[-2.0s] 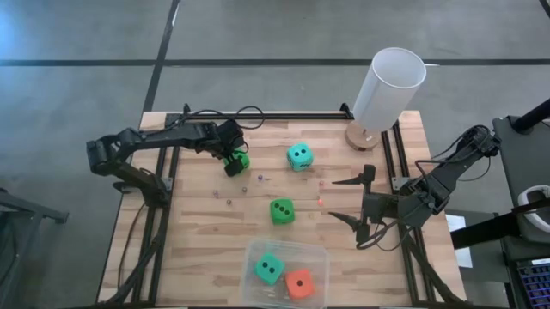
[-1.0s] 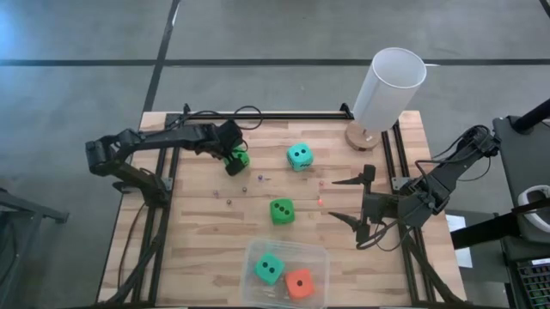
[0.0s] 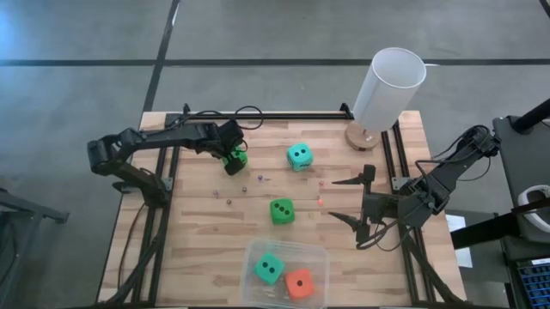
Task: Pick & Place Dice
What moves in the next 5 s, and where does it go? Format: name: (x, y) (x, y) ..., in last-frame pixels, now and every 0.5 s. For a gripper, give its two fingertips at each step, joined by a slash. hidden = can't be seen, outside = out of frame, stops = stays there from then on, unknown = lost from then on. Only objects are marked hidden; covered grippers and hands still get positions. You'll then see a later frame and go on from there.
green foam die: (235, 158) (235, 158) (235, 158) (234, 158) (234, 157) (233, 156) (227, 154) (220, 153) (222, 161) (224, 170) (229, 180)
robot's left gripper: (226, 146)/(237, 163) (226, 148)/(237, 164) (226, 149)/(238, 165) (227, 151)/(237, 164) (227, 151)/(237, 163) (226, 152)/(237, 163) (220, 146)/(232, 156) (208, 144)/(220, 155) (209, 152)/(219, 164) (215, 161)/(224, 174) (222, 172)/(228, 187)

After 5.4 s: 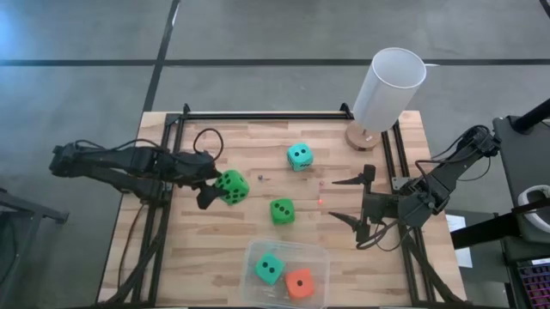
green foam die: (231, 187) (231, 187) (233, 196) (236, 207) (239, 215) (242, 218) (248, 225) (256, 234) (261, 249) (264, 264) (267, 269)
robot's left gripper: (224, 177)/(229, 192) (224, 177)/(229, 192) (225, 184)/(228, 200) (230, 196)/(232, 214) (234, 201)/(234, 220) (237, 206)/(235, 225) (243, 212)/(241, 232) (255, 219)/(252, 240) (259, 228)/(254, 251) (263, 249)/(257, 273) (265, 249)/(258, 277)

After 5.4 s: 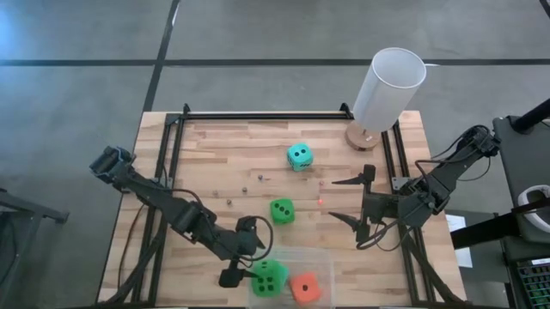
robot's left gripper: (265, 249)/(258, 277) (266, 237)/(259, 264) (256, 199)/(258, 226) (252, 194)/(257, 219) (252, 199)/(257, 223) (251, 206)/(255, 232) (250, 206)/(255, 231) (250, 206)/(255, 231) (249, 204)/(255, 230) (247, 194)/(256, 219) (247, 194)/(256, 219)
robot's right gripper: (329, 212)/(332, 184) (329, 212)/(332, 184) (329, 212)/(332, 184) (329, 212)/(332, 184) (320, 195)/(327, 169) (316, 177)/(326, 157) (313, 169)/(324, 152) (306, 158)/(320, 144) (297, 156)/(311, 144) stops

